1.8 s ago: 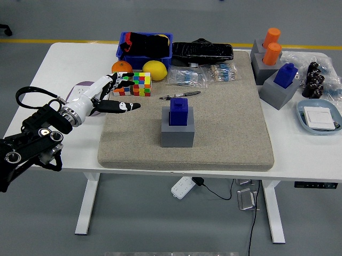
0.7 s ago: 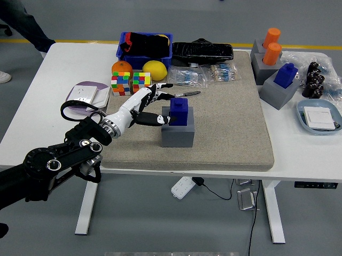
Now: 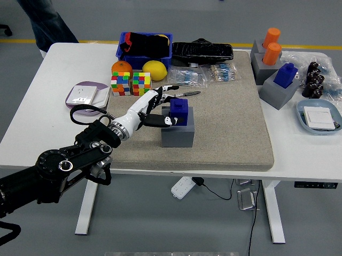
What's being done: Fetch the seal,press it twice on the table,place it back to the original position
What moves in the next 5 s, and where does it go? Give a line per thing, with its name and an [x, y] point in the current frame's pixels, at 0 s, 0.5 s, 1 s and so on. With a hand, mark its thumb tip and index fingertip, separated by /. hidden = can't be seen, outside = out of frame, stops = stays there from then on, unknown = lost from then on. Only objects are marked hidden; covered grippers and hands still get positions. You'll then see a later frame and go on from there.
blue square seal: [178, 112] [178, 112] [180, 111] [180, 111] [175, 99] [142, 91] [129, 103] [119, 113] [119, 115] [119, 116] [120, 114]
black and white robot hand: [183, 120]/[178, 87] [183, 119]/[180, 89] [184, 116]/[181, 89] [184, 115]/[181, 87] [179, 103]/[175, 74] [147, 94]/[134, 67] [134, 104]/[123, 81] [125, 113]/[114, 93] [124, 116]/[114, 96] [124, 118]/[114, 98] [125, 116]/[115, 96]

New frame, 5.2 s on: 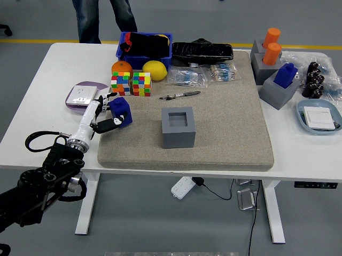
blue square seal: [121, 112] [137, 97] [167, 101] [175, 106] [180, 109] [180, 110] [179, 110] [178, 110] stops
black and white robot hand: [126, 114]/[116, 94] [142, 100]/[134, 77] [171, 105]/[167, 79] [179, 111]/[176, 84] [184, 114]/[182, 87] [184, 115]/[183, 88] [183, 115]/[183, 89] [182, 115]/[182, 89] [183, 118]/[183, 92] [183, 119]/[184, 93] [183, 121]/[183, 91]

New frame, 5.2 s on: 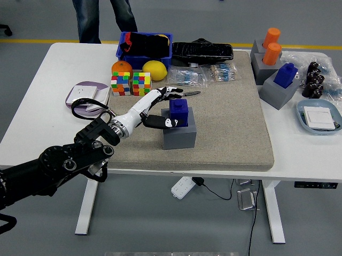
black and white robot hand: [182, 122]/[183, 91] [183, 111]/[177, 80] [151, 81]/[138, 59] [111, 70]/[93, 50] [86, 71]/[66, 50] [76, 68]/[55, 47] [67, 65]/[45, 44] [69, 66]/[48, 46] [69, 67]/[49, 47] [69, 65]/[49, 45] [69, 63]/[50, 43]

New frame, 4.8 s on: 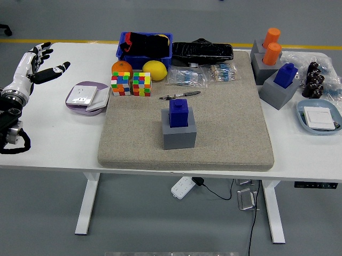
black and white robot hand: [69, 63]/[50, 44] [68, 62]/[49, 42] [69, 61]/[50, 41] [69, 62]/[51, 42] [67, 61]/[49, 41] [67, 60]/[49, 39] [70, 59]/[51, 38] stops

